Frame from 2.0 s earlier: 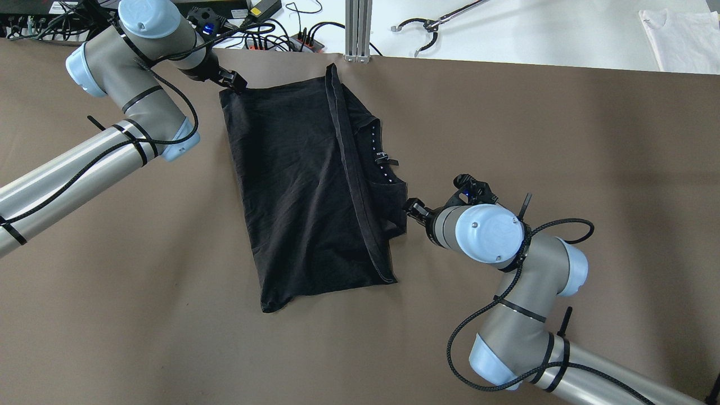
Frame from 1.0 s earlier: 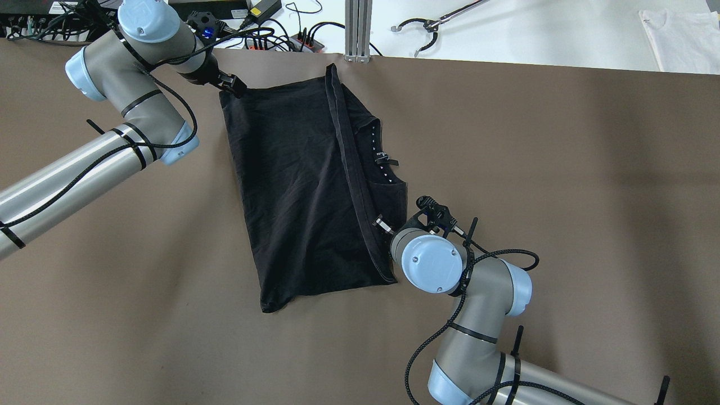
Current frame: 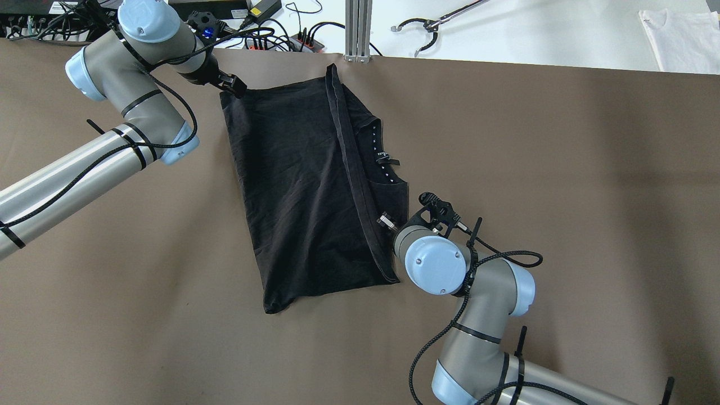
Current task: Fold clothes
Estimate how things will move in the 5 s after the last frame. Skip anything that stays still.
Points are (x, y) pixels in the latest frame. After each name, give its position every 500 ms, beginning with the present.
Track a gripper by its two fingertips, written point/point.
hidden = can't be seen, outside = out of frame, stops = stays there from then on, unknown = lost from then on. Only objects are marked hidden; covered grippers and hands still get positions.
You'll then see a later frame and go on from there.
black T-shirt: (315, 189) (324, 206) (334, 224) (343, 241) (344, 243) (344, 243) (344, 243) (345, 243) (359, 243) stops
robot's right gripper: (397, 229)/(398, 231) (404, 281)/(406, 282) (403, 307)/(405, 308) (414, 308)/(416, 309) (408, 270)/(434, 277) (372, 234)/(412, 239) (383, 238)/(421, 237) (398, 243)/(436, 240) (428, 238)/(466, 232) (402, 236)/(444, 235) (369, 276)/(408, 274)

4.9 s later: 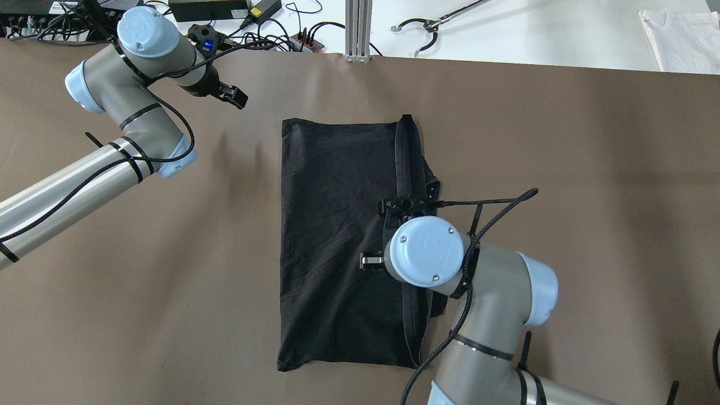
robot's right gripper: (375, 265)/(415, 264) (386, 313)/(400, 311) (405, 341)/(422, 337) (404, 351)/(421, 346) (400, 351)/(415, 347) (399, 350)/(411, 347) (402, 350)/(415, 347) (410, 350)/(418, 348) (428, 348)/(428, 348) (454, 353)/(455, 353) (430, 337)/(460, 333)

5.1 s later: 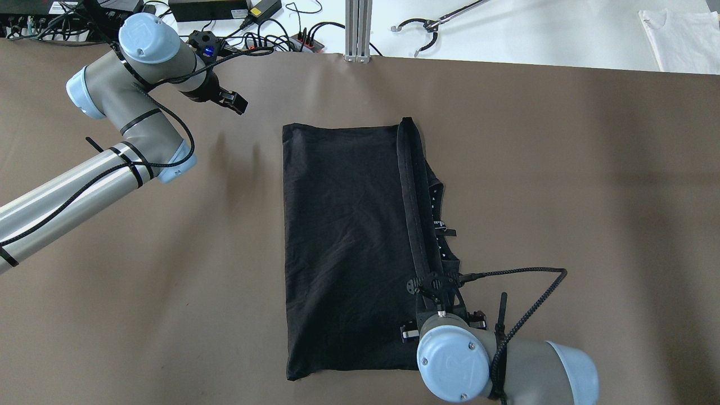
black T-shirt: (364, 249) (364, 249) (364, 249) (364, 249) (364, 249) (364, 249) (364, 249) (364, 249) (378, 250) stops
robot's right gripper: (422, 323)/(460, 317) (415, 299)/(455, 290) (427, 289)/(464, 276) (453, 272)/(490, 258) (445, 270)/(483, 256) (416, 290)/(457, 282) (418, 311)/(457, 300) (435, 305)/(472, 290) (461, 289)/(497, 272) (473, 287)/(510, 270) (462, 276)/(500, 260)

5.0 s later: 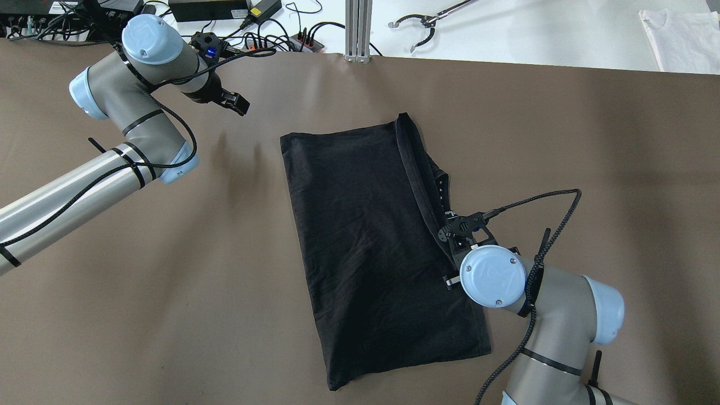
robot's left gripper: (211, 101)/(243, 112) (210, 101)/(242, 113) (210, 101)/(243, 113) (211, 101)/(243, 113) (211, 101)/(243, 113) (211, 101)/(243, 113) (211, 100)/(243, 112) (222, 122)/(256, 127) (239, 187)/(274, 182) (277, 237)/(311, 229) (293, 250)/(317, 245)
robot's right gripper: (460, 275)/(498, 260) (434, 265)/(471, 251) (446, 251)/(482, 237) (473, 224)/(509, 211) (438, 201)/(475, 189) (417, 192)/(452, 181) (462, 168)/(496, 155) (473, 156)/(508, 143) (475, 164)/(511, 156) stops

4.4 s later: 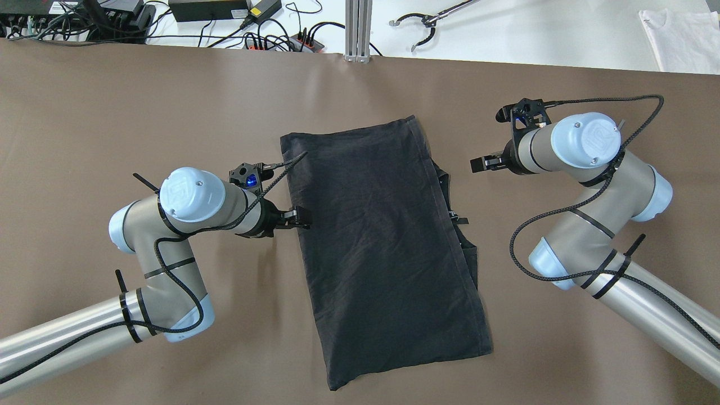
black T-shirt: (382, 251) (376, 250) (370, 249) (364, 249) (351, 245) (338, 242) stops
robot's left gripper: (274, 233)/(308, 225) (291, 249)/(315, 243) (309, 252)/(319, 250) (298, 243)/(299, 243) (270, 222)/(271, 222) (246, 219)/(262, 218) (211, 246)/(247, 235) (235, 312)/(268, 293) (237, 344)/(268, 321) (236, 348)/(266, 326) (246, 342)/(262, 330)
robot's right gripper: (477, 165)/(513, 158) (477, 165)/(513, 158) (478, 165)/(513, 158) (478, 165)/(513, 158) (479, 168)/(515, 160) (467, 172)/(504, 171) (430, 210)/(464, 224) (405, 256)/(436, 278) (399, 261)/(428, 286) stops

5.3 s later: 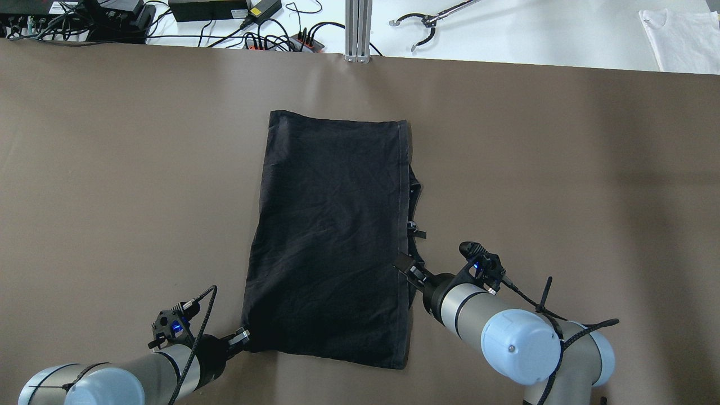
black T-shirt: (334, 241) (334, 241) (334, 241) (333, 242) (333, 242) (333, 242) (335, 243) (345, 264) (354, 271) (358, 251) (359, 227)
robot's left gripper: (255, 337)/(256, 335) (256, 339)/(257, 338) (255, 341)/(256, 340) (255, 341)/(256, 340) (255, 340)/(256, 340) (255, 340)/(256, 340) (258, 340)/(259, 339) (267, 343)/(268, 342) (270, 330)/(271, 329) (279, 240)/(280, 239) (300, 166)/(301, 166)
robot's right gripper: (398, 262)/(426, 288) (393, 296)/(421, 320) (390, 300)/(416, 323) (390, 301)/(414, 323) (383, 299)/(404, 319) (387, 299)/(399, 312) (393, 304)/(394, 306) (395, 331)/(396, 332) (399, 335)/(401, 337) (420, 267)/(422, 269) (430, 219)/(431, 221)

